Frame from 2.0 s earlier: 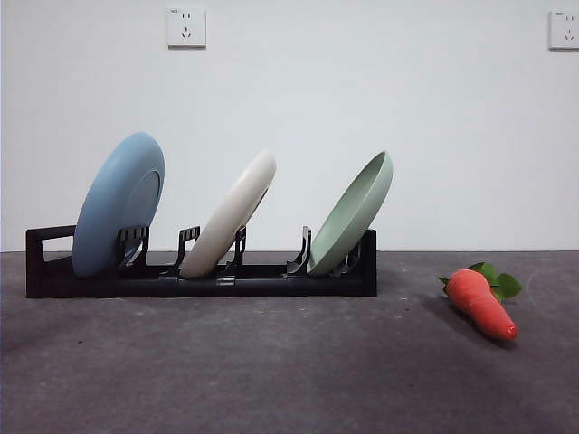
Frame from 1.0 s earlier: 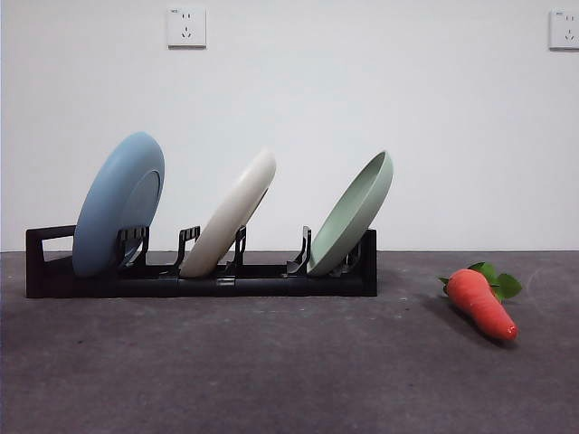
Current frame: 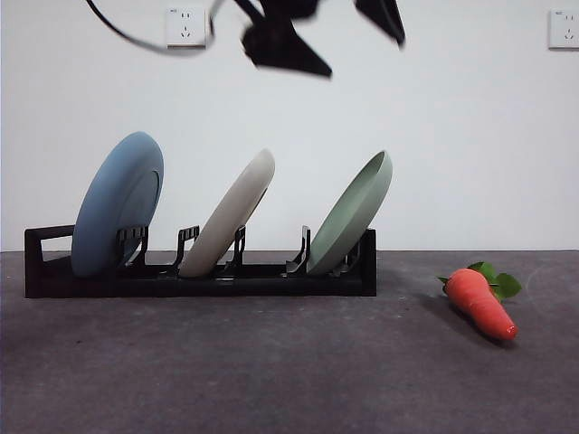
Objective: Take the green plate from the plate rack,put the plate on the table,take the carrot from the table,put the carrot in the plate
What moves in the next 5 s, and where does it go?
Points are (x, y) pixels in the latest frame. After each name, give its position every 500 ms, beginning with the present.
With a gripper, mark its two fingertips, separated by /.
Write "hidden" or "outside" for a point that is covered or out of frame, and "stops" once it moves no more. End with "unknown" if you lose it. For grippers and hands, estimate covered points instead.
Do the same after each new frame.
green plate: (350, 213) (350, 213) (350, 213) (360, 195) (345, 115) (248, 88) (212, 266) (211, 329) stops
orange carrot with green leaves: (481, 300) (481, 300) (481, 300) (481, 300) (481, 300) (481, 300) (481, 300) (481, 300) (481, 300) (484, 302) (453, 282)
left gripper: (331, 75)/(402, 46) (351, 179)/(420, 172) (376, 178)/(406, 175) (399, 160)/(403, 155) (406, 98)/(411, 92) outside (250, 265)/(260, 270) (253, 316)/(263, 331) (270, 278)/(277, 296) outside outside
right gripper: outside outside outside outside outside outside outside outside (485, 179)/(567, 187) (446, 301)/(524, 301) (423, 289)/(466, 281)

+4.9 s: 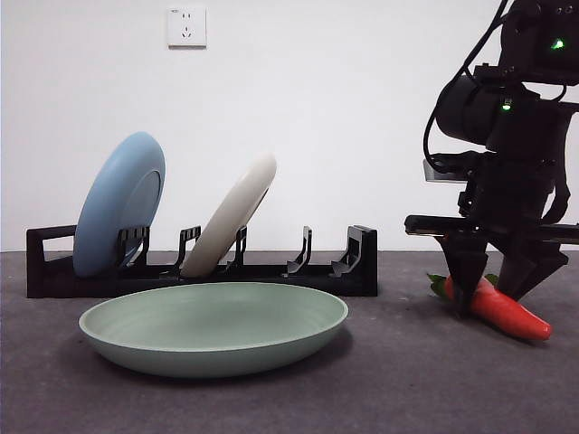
orange carrot with green leaves: (492, 306) (356, 223) (249, 308) (228, 313) stops
right gripper: (461, 315)/(504, 306) (327, 225)/(372, 219) (221, 318)/(275, 313) (184, 237)/(293, 261) (504, 89)/(577, 113) outside outside outside outside outside outside

